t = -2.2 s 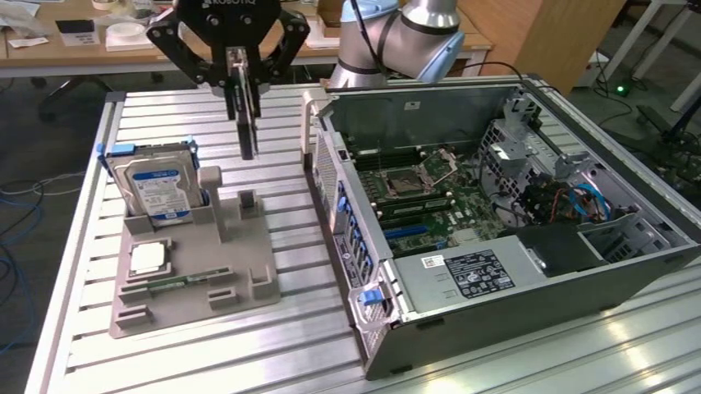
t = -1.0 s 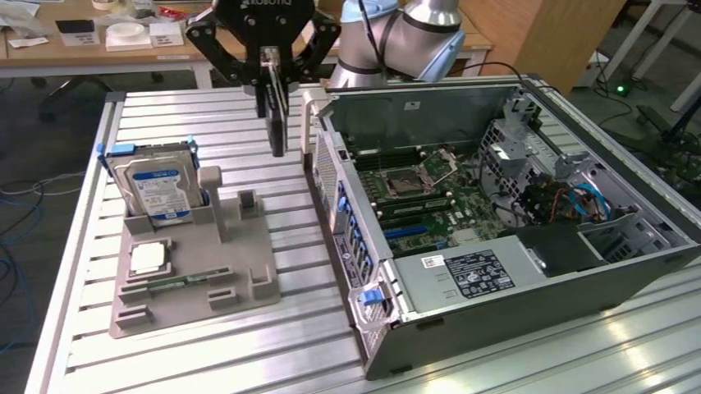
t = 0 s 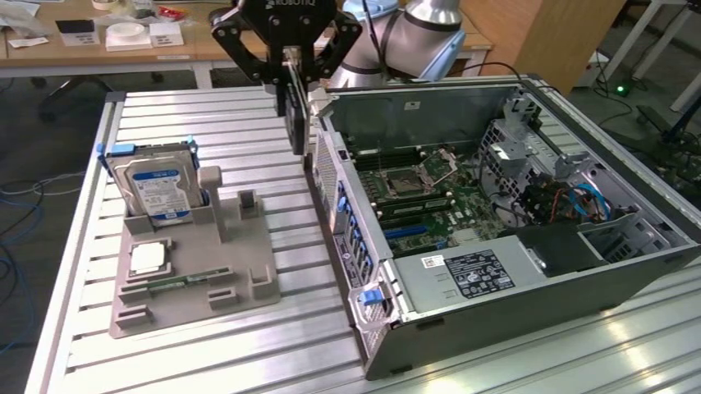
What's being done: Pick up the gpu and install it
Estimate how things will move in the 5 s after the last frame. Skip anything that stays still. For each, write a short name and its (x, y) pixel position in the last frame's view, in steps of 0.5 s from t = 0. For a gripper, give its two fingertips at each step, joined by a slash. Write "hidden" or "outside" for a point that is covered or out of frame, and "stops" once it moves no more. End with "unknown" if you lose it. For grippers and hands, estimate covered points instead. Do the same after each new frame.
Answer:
graphics card with black fan: (297, 102) (307, 101) (317, 101) (327, 100) (338, 100) (347, 99) (357, 99) (367, 98) (377, 98) (388, 97) (399, 96)
gripper: (298, 111)/(281, 112) (308, 110)/(291, 111) (316, 110)/(299, 111) (325, 109)/(308, 110) (333, 109)/(317, 110) (343, 108)/(327, 109) (351, 107)/(336, 109) (362, 107)/(346, 108) (373, 106)/(357, 107) (383, 105)/(368, 106) (393, 104)/(378, 106)

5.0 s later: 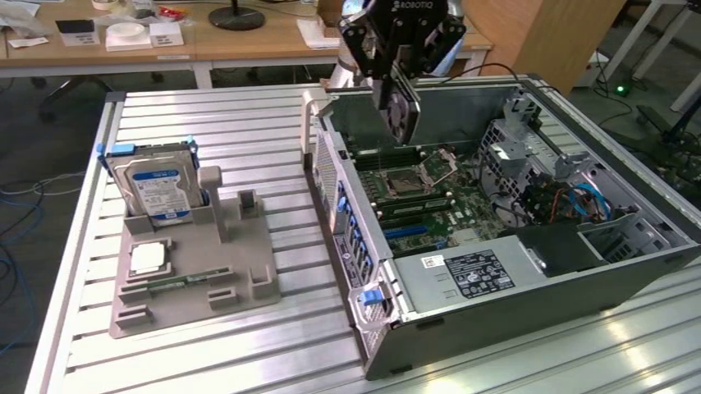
graphics card with black fan: (399, 96) (409, 95) (420, 94) (428, 94) (436, 93) (446, 92) (456, 91) (467, 90) (475, 89) (483, 88) (491, 88)
gripper: (393, 104)/(378, 106) (401, 104)/(386, 105) (411, 103)/(397, 104) (418, 103)/(404, 104) (425, 103)/(411, 104) (435, 102)/(421, 103) (447, 101)/(434, 102) (458, 100)/(445, 101) (471, 99)/(458, 100) (485, 98)/(473, 99) (497, 98)/(485, 98)

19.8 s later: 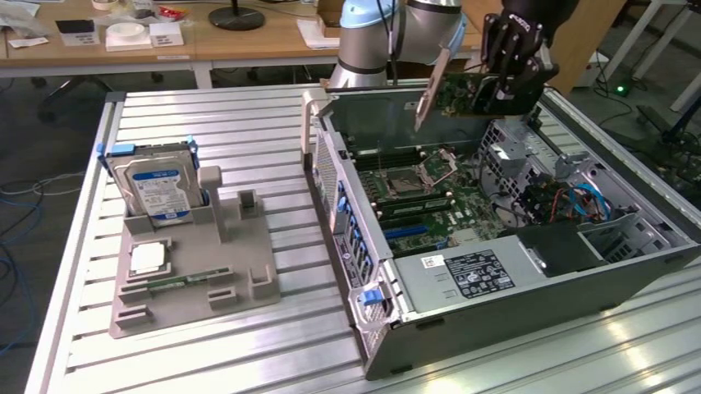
graphics card with black fan: (483, 93) (483, 97) (483, 100) (482, 103) (481, 106) (477, 110) (473, 113) (470, 116) (468, 120) stops
gripper: (485, 101)/(491, 110) (484, 104)/(490, 113) (483, 108)/(489, 116) (484, 110)/(490, 119) (482, 112)/(488, 121) (478, 114)/(484, 123) (473, 116)/(479, 125) (470, 121)/(476, 130) (468, 126)/(473, 135) stops

